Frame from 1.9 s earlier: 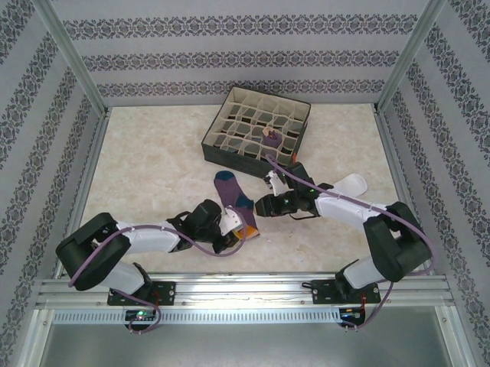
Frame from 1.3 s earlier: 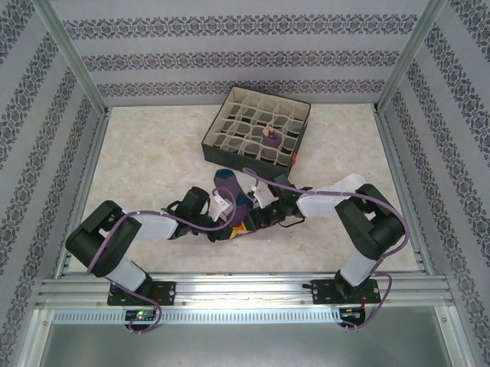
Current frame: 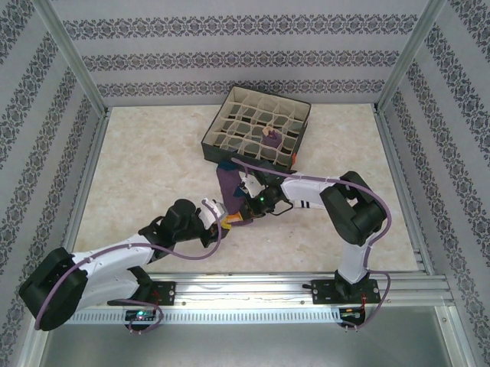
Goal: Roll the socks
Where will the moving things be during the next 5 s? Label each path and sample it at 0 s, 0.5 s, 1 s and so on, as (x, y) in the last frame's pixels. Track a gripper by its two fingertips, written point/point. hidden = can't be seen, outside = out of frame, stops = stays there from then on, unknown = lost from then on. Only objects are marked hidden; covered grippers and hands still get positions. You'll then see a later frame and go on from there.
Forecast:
purple sock with teal toe: (234, 193) (234, 193) (235, 192) (236, 191) (236, 190) (236, 189) (236, 189) (239, 191) (244, 198) (247, 207) (246, 207)
robot's left gripper: (226, 220)/(230, 226) (228, 218)/(232, 223) (230, 212)/(234, 216) (234, 208)/(238, 210) (232, 209)/(236, 211) (233, 209)/(236, 216) (239, 209)/(240, 219) (240, 210)/(240, 211) (245, 219)/(245, 219) (244, 233)/(244, 233) (243, 228)/(243, 228)
robot's right gripper: (243, 218)/(244, 218) (242, 218)/(244, 218) (242, 217)/(249, 217) (246, 203)/(255, 202) (247, 209)/(252, 208) (248, 209)/(250, 209) (248, 209)/(250, 209) (247, 209)/(251, 209) (258, 206)/(266, 206) (249, 215)/(255, 215) (248, 225)/(254, 224)

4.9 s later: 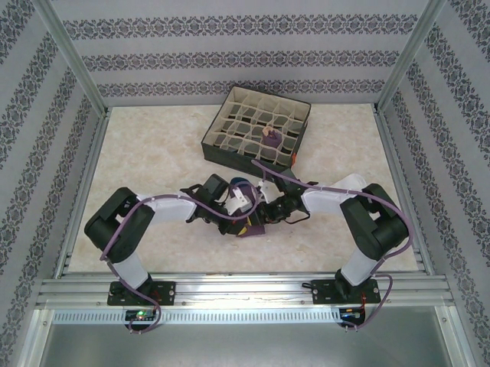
robot's left gripper: (243, 229)/(243, 229) (242, 227)/(243, 228) (234, 221)/(236, 227) (241, 219)/(241, 232) (246, 223)/(245, 228) (250, 228)/(250, 229) (248, 225)/(248, 225) (248, 224)/(248, 224) (247, 223)/(248, 223) (233, 220)/(237, 226) (243, 218)/(244, 230)

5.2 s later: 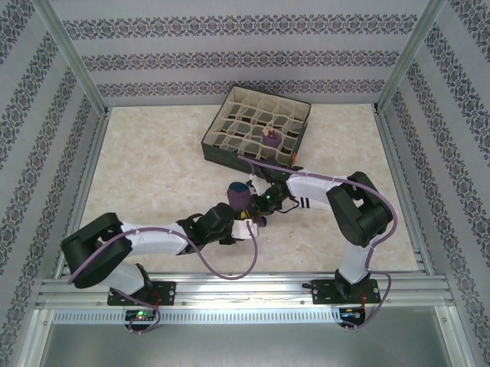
robot's left gripper: (244, 217)/(245, 229) (246, 223)/(246, 224) (248, 223)/(248, 223) (244, 216)/(244, 217) (240, 214)/(240, 214) (236, 209)/(236, 209) (233, 208)/(236, 210) (240, 215)/(243, 225) (239, 213)/(241, 215) (236, 206)/(237, 207) (238, 208)/(239, 209)
robot's right gripper: (250, 217)/(253, 216) (249, 217)/(256, 216) (260, 214)/(270, 213) (255, 208)/(264, 207) (243, 202)/(250, 200) (244, 206)/(250, 205) (249, 212)/(250, 212) (254, 219)/(254, 219) (253, 221)/(255, 220) (256, 207)/(265, 207) (248, 194)/(256, 191)

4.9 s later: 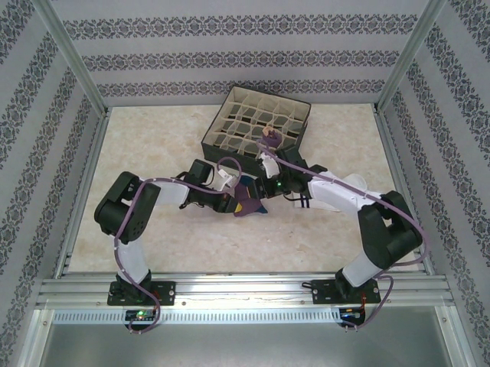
purple sock with teal toe: (248, 197) (248, 197) (244, 198) (242, 199) (245, 199) (252, 200) (256, 201) (256, 201) (256, 203) stops
robot's left gripper: (238, 208)/(239, 209) (237, 208)/(238, 208) (229, 209)/(233, 211) (234, 211)/(237, 221) (238, 207)/(241, 218) (247, 209)/(249, 214) (251, 208)/(251, 209) (255, 208)/(256, 208) (246, 209)/(249, 213) (241, 211)/(244, 227) (247, 208)/(249, 221)
robot's right gripper: (249, 192)/(257, 190) (248, 200)/(253, 199) (246, 204)/(247, 203) (244, 204)/(245, 204) (243, 205)/(244, 204) (250, 208)/(257, 207) (264, 201)/(273, 202) (257, 203)/(266, 203) (259, 207)/(260, 207) (259, 207)/(260, 207) (255, 210)/(256, 210)

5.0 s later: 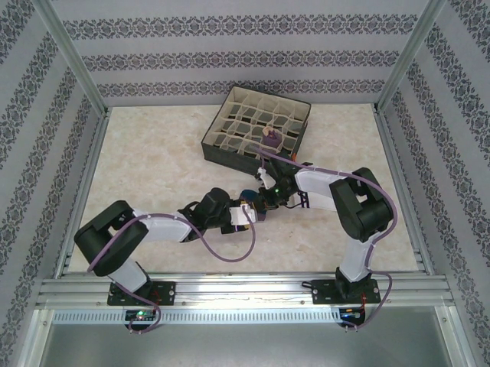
robot's left gripper: (247, 208)/(249, 221) (253, 214)/(254, 216) (251, 210)/(252, 211) (252, 209)/(253, 210) (240, 205)/(245, 211) (243, 212)/(245, 225) (249, 207)/(249, 219) (252, 209)/(252, 210) (257, 214)/(257, 215) (257, 208)/(257, 208) (250, 206)/(254, 208)
robot's right gripper: (255, 210)/(256, 210) (257, 205)/(266, 206) (260, 211)/(271, 212) (258, 209)/(267, 209) (253, 208)/(260, 208) (252, 207)/(258, 207) (253, 205)/(258, 205) (256, 205)/(263, 206) (266, 199)/(276, 200) (266, 202)/(277, 204) (257, 200)/(265, 201)

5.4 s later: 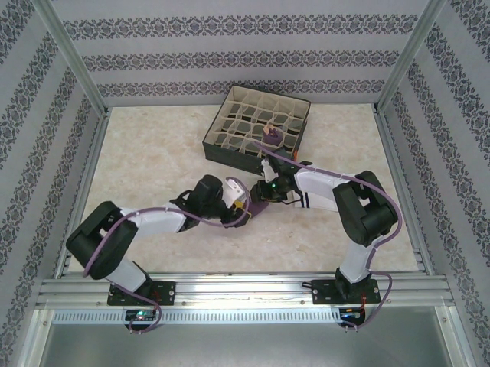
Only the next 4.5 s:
purple sock with teal toe: (257, 204) (257, 204) (260, 201) (263, 198) (265, 198) (264, 200) (260, 198) (260, 180) (277, 133) (286, 105)
robot's left gripper: (242, 206)/(249, 215) (246, 204)/(253, 215) (251, 207)/(252, 208) (256, 204)/(256, 205) (257, 204)/(257, 205) (256, 204)/(257, 204) (253, 204)/(254, 205) (236, 194)/(244, 200) (246, 152)/(255, 159) (261, 146)/(267, 150)
robot's right gripper: (253, 200)/(261, 200) (252, 200)/(262, 201) (255, 198)/(268, 199) (267, 193)/(281, 198) (267, 194)/(280, 201) (258, 193)/(271, 201) (257, 193)/(259, 193) (258, 176)/(260, 176) (284, 110)/(287, 110) (291, 104)/(294, 103)

